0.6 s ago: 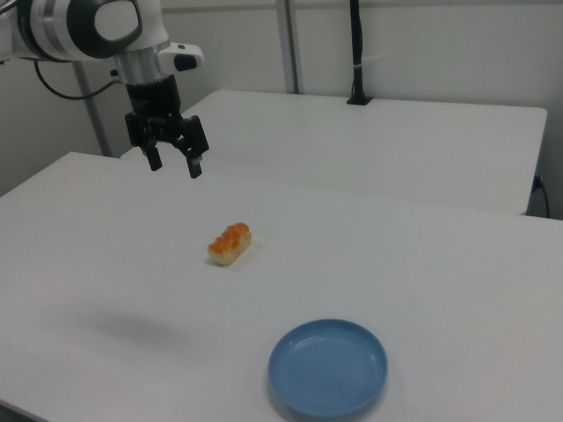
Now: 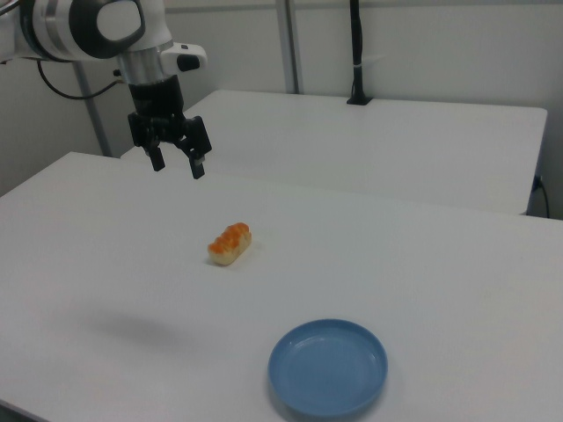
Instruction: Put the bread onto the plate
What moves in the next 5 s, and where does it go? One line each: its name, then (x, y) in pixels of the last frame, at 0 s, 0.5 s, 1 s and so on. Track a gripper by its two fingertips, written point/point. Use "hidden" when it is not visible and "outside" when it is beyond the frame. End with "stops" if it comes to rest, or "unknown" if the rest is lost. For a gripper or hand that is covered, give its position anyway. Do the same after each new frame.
golden bread roll: (230, 244) (230, 244) (230, 244) (230, 244) (230, 244) (236, 240) (248, 234) (284, 279) (313, 319) (322, 337) (331, 355)
gripper: (198, 177)/(162, 170) (203, 176)/(167, 170) (219, 190)/(184, 185) (229, 225)/(197, 219) (239, 240)/(208, 234) (238, 250)/(219, 246) (253, 240)/(243, 238) (286, 266)/(274, 265) (333, 342)/(317, 341) (345, 360)/(321, 358) (362, 347)/(311, 344)

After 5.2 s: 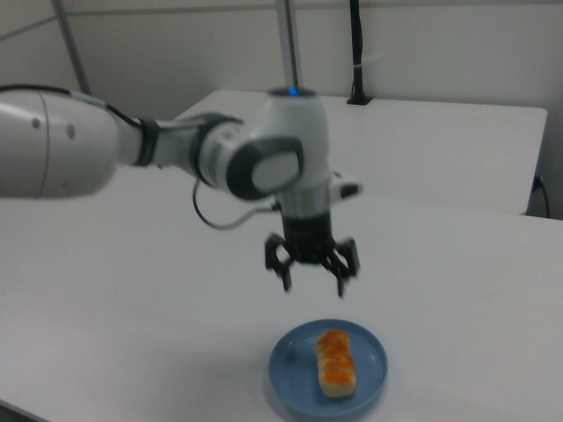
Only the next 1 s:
gripper: (343, 300)/(293, 296) (261, 202)/(223, 197) (210, 174)/(174, 170)

